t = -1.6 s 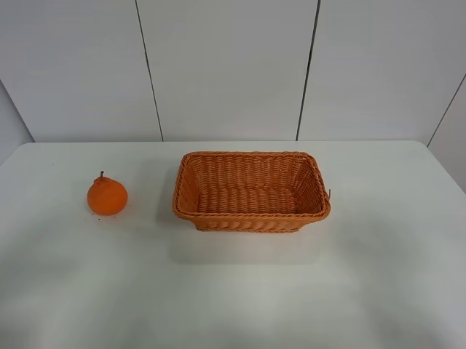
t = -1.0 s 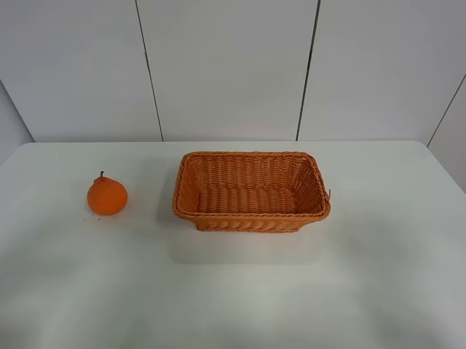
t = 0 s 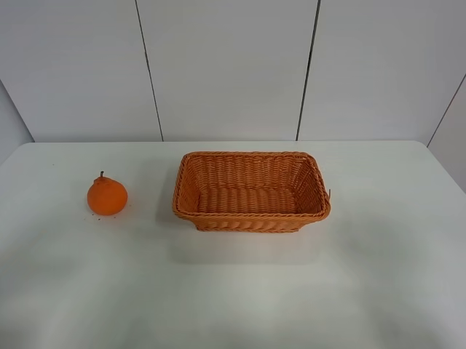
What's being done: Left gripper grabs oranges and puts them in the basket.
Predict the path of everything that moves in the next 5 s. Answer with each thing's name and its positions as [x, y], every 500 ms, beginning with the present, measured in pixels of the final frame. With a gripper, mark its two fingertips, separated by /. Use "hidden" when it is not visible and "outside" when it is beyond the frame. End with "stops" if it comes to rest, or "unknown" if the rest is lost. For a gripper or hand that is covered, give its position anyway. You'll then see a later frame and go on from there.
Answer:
orange with stem: [107, 196] [107, 196] [107, 196] [107, 196] [107, 195] [103, 187] [100, 179] [105, 168] [163, 134] [232, 162] [246, 182]
left gripper: outside outside [78, 181]/[38, 185] [119, 180]/[79, 176] [117, 195]/[83, 187] [111, 189]/[84, 181] [105, 183]/[84, 174] [106, 174]/[91, 165] [164, 142]/[148, 130] [233, 168]/[218, 157] [247, 187]/[232, 177]

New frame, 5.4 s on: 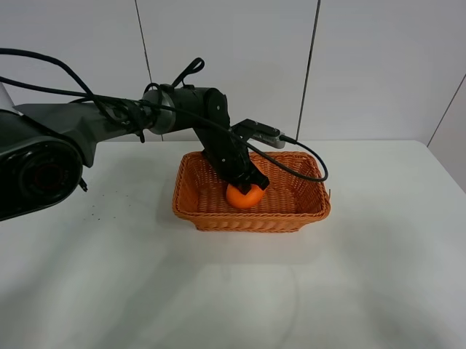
left gripper: [245, 193]/[232, 183] [250, 197]/[227, 183] [259, 191]/[228, 176] [254, 167]/[221, 151] [208, 143]/[173, 129] [119, 116]/[81, 109] [98, 115]/[59, 112] [81, 106]/[39, 103] [45, 103]/[4, 92] outside outside

